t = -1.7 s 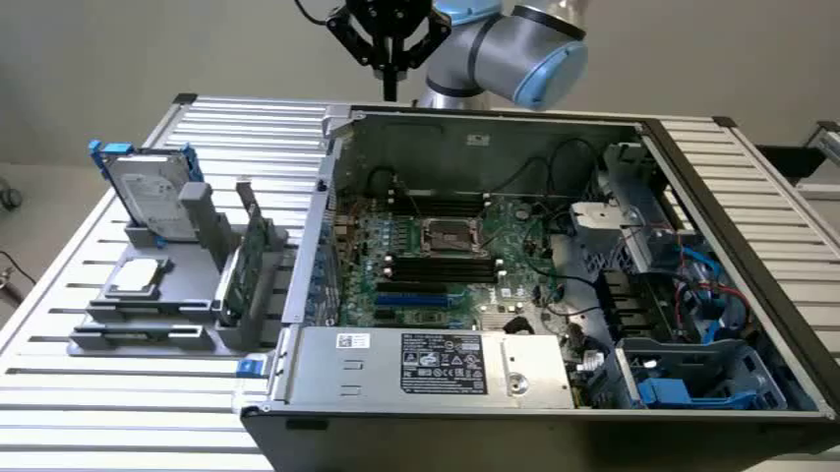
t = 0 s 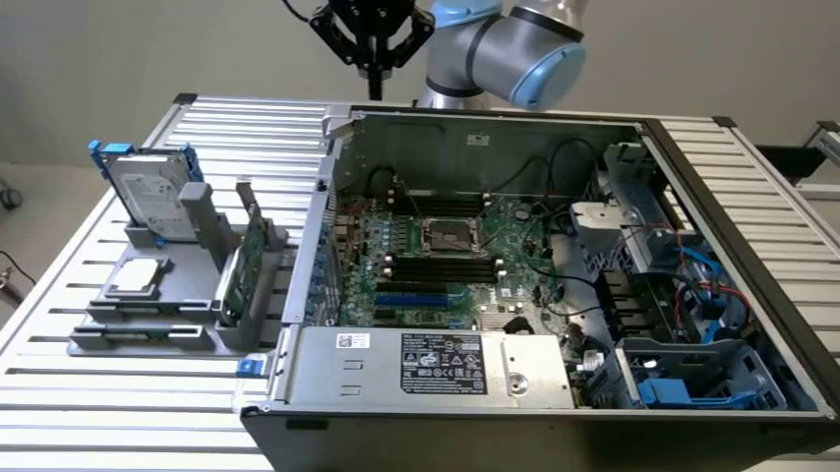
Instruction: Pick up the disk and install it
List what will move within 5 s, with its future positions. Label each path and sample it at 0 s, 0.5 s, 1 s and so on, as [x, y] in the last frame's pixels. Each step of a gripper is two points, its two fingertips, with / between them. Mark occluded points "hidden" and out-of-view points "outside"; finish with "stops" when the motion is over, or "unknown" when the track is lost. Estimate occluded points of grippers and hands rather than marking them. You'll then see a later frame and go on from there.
gripper: [378, 100]/[377, 100] [358, 99]/[358, 99] [339, 98]/[339, 98] [320, 97]/[319, 97] [301, 94]/[300, 94] [283, 91]/[282, 91] [264, 88]/[264, 88] [245, 87]/[245, 87] [226, 87]/[226, 87] [208, 88]/[207, 88] [189, 90]/[188, 90]

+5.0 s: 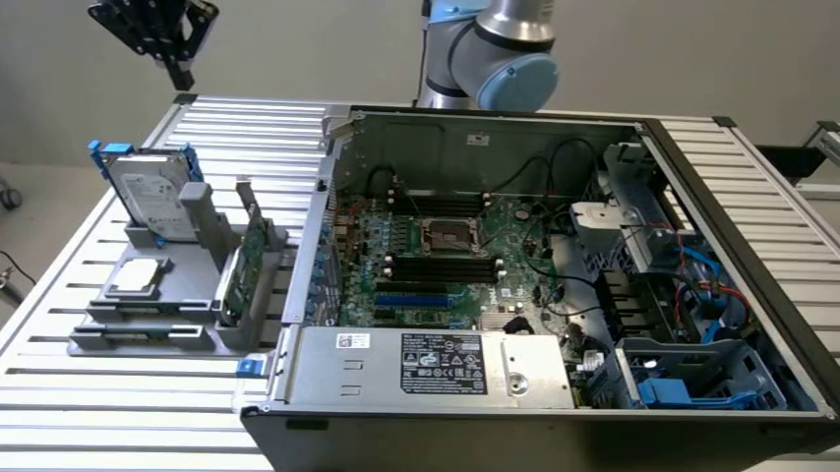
gripper: [189, 90]/[188, 90] [170, 95]/[170, 95] [151, 101]/[151, 101] [135, 107]/[134, 107] [120, 113]/[119, 113] [109, 119]/[108, 119] stops

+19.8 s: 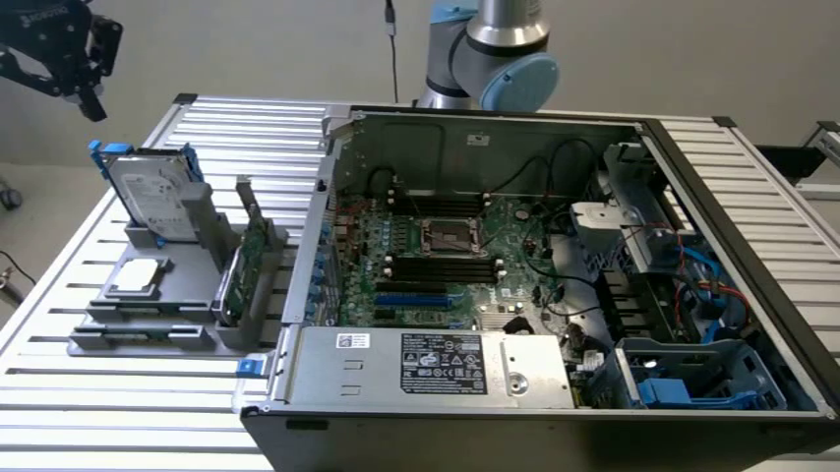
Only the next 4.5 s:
gripper: [100, 122]/[99, 122] [99, 122]/[99, 122] [98, 122]/[98, 123] [98, 123]/[97, 123] [97, 123]/[97, 123] [97, 124]/[96, 124] [97, 124]/[97, 125] [101, 126]/[101, 126] [108, 129]/[108, 129] [114, 131]/[112, 135]

